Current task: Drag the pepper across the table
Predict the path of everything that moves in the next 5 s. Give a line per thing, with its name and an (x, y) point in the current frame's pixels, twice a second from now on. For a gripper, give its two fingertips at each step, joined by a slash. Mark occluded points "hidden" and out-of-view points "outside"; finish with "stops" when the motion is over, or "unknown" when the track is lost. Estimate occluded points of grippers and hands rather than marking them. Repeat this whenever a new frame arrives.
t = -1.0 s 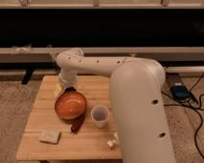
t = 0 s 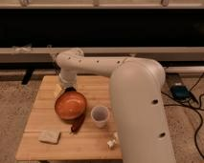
dark red pepper: (78, 123) (78, 123) (78, 123) (78, 123) (78, 123) (78, 123) (78, 123) (78, 123) (78, 123) (81, 124) (86, 126)
orange ceramic bowl: (71, 106) (71, 106) (71, 106) (71, 106) (71, 106) (71, 106) (71, 106) (71, 106) (71, 105) (72, 103) (72, 102)
robot's right gripper: (56, 99)/(74, 90) (56, 99)/(74, 90) (56, 99)/(74, 90) (57, 103)/(75, 93) (61, 119)/(80, 108) (63, 129)/(82, 116) (65, 131)/(83, 118) (70, 124)/(88, 114) (71, 123)/(89, 113) (78, 121)/(87, 116) (81, 119)/(83, 118)

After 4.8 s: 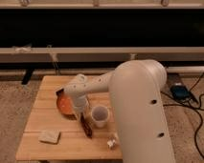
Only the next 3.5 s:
dark red pepper: (86, 127) (86, 126) (89, 121) (93, 114) (96, 106) (97, 99) (98, 94) (98, 94)
orange ceramic bowl: (72, 102) (72, 102) (73, 99) (73, 97) stops
translucent plastic cup: (100, 116) (100, 116) (100, 116) (104, 114) stops
robot's right gripper: (81, 119)/(83, 118) (80, 118)/(81, 118) (82, 112)/(83, 112) (88, 104)/(89, 104) (92, 97)/(93, 97) (89, 92)/(95, 90) (85, 89)/(100, 83) (86, 89)/(103, 82)

